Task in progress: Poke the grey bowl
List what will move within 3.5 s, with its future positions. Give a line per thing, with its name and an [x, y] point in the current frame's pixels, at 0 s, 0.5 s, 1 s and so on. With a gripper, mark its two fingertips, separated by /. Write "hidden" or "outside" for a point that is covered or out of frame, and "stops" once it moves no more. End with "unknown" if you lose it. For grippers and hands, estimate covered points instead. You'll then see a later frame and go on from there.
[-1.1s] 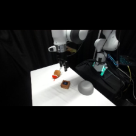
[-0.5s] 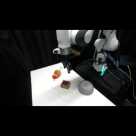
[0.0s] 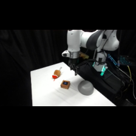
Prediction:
robot gripper: [71, 70]/[76, 75] [77, 75]/[79, 77] [83, 78]/[84, 79] [84, 82]/[85, 82] [84, 83]/[85, 84] [84, 80]/[86, 81] [82, 71]/[88, 74] [80, 64]/[90, 69]

